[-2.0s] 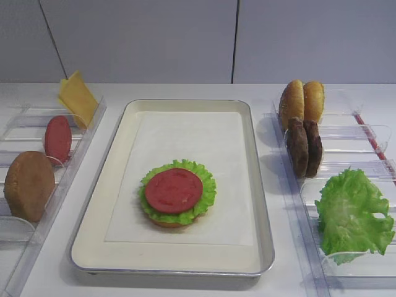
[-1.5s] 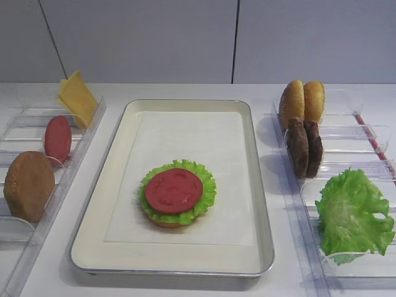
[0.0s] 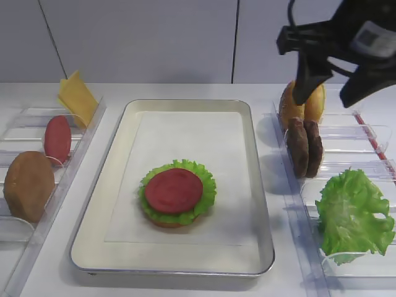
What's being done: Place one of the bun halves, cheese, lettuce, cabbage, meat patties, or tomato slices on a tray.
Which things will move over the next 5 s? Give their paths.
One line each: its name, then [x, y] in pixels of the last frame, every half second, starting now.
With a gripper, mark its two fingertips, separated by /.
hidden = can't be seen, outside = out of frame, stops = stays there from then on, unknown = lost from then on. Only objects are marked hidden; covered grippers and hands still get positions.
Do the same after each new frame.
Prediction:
brown meat patty: [298, 147] [298, 147] [298, 147] [298, 147] [298, 147] [298, 147] [298, 147] [299, 147] [299, 143] [299, 136] [299, 121]
robot's right gripper: [301, 98]/[338, 99] [276, 121]/[310, 122] [273, 126]/[305, 127] [271, 130]/[303, 131] [278, 132]/[301, 132] [285, 132]/[306, 132] [292, 133]/[307, 132] [297, 133]/[307, 132] [296, 126]/[306, 126] [293, 122]/[303, 122] [297, 105]/[307, 105]

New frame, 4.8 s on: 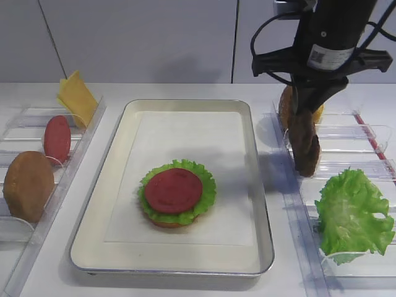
brown meat patty: [301, 129] [281, 115] [229, 109] [181, 123] [161, 155] [155, 172] [161, 177] [166, 178] [169, 179] [171, 182] [172, 184]
robot's right gripper: [298, 109]/[308, 108] [288, 90]/[298, 91] [227, 81]/[237, 85] [190, 102]/[198, 107] [165, 135]/[173, 140] [166, 151]/[173, 155] [172, 155]/[179, 159] [181, 161]/[188, 164] [186, 161]/[193, 164] [187, 165]/[194, 168] [196, 167]/[207, 170]

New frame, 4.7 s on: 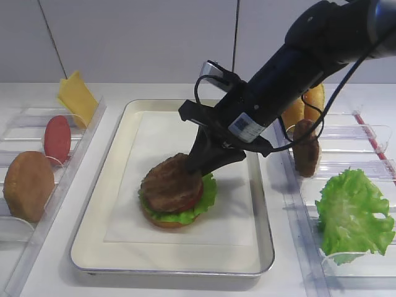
robot's right gripper: [190, 167]/[198, 170] [195, 167]/[210, 170] [220, 139]/[240, 140] [251, 87]/[274, 86] [348, 96]/[378, 90] outside outside stops

